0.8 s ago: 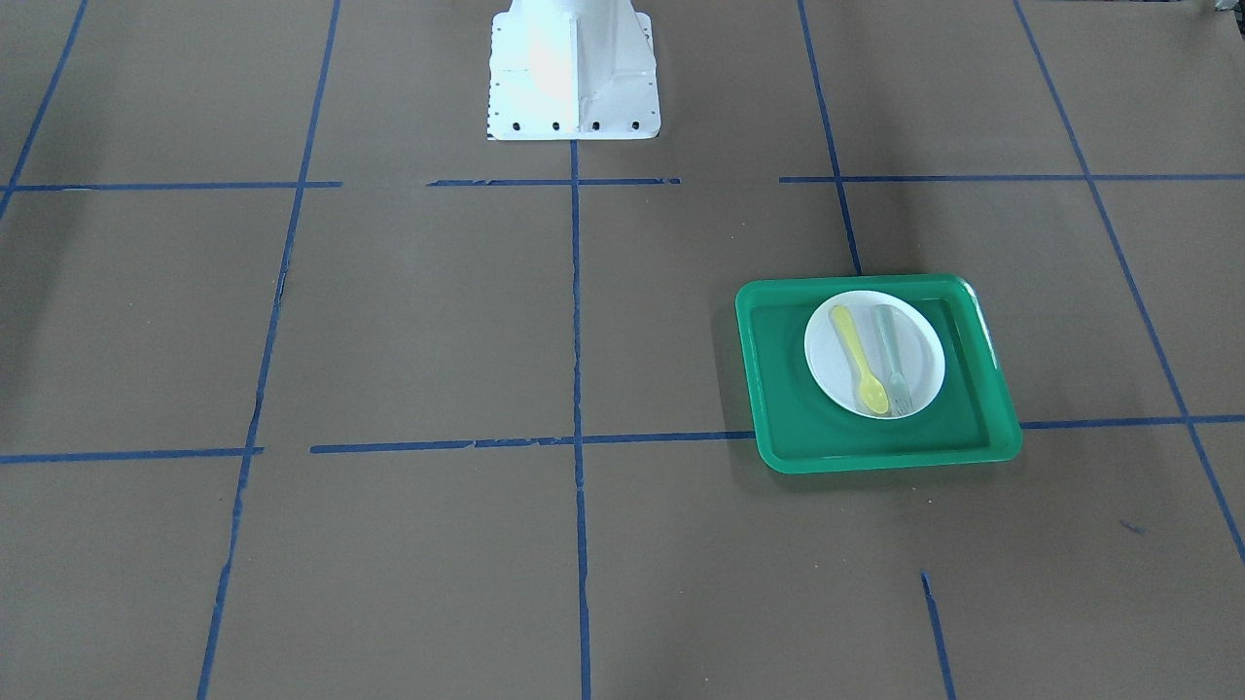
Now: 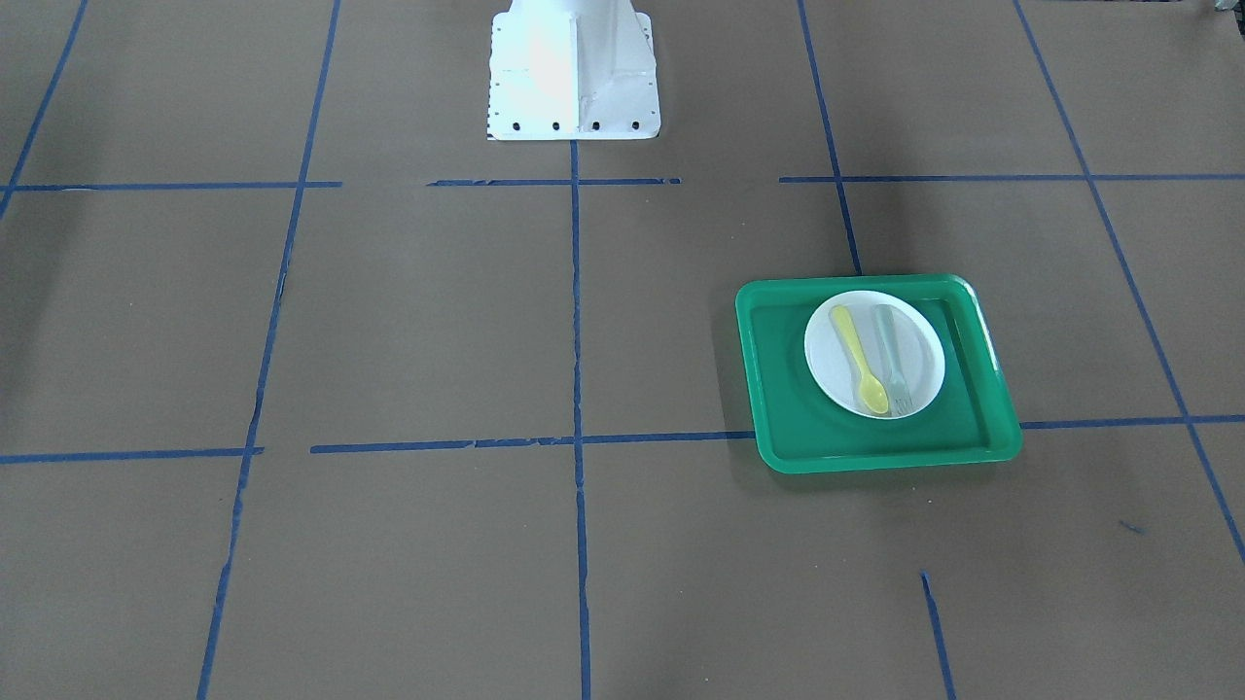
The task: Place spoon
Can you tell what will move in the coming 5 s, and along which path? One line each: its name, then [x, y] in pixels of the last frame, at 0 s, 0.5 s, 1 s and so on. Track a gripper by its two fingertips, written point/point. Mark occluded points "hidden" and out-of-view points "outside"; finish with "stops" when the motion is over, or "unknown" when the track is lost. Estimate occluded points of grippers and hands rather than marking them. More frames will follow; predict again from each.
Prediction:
robot's left gripper: outside outside/[1211, 260] [1102, 325]/[1030, 317] [949, 355]/[883, 352] [906, 352]/[847, 351] [880, 358]/[842, 358] [873, 361]/[839, 360] [870, 361]/[838, 360] stops

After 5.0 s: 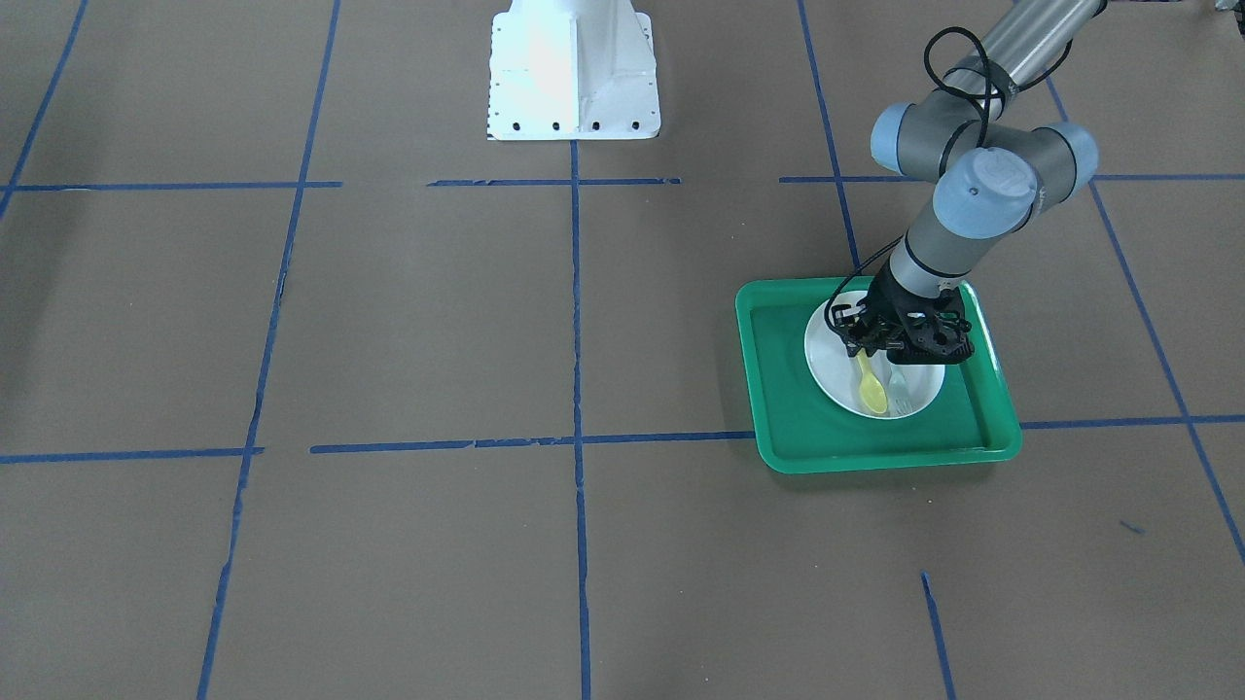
yellow plastic spoon: [862, 360] [856, 361] [851, 361] [832, 365] [803, 372] [797, 373] stops
robot's left gripper: [861, 360]/[845, 360] [861, 359]/[848, 359] [863, 357]/[851, 358] [820, 368]/[807, 370] [798, 374]/[785, 375] [793, 365]/[761, 368] [808, 354]/[763, 356] [937, 341]/[861, 342] [1243, 321]/[1149, 311] outside outside

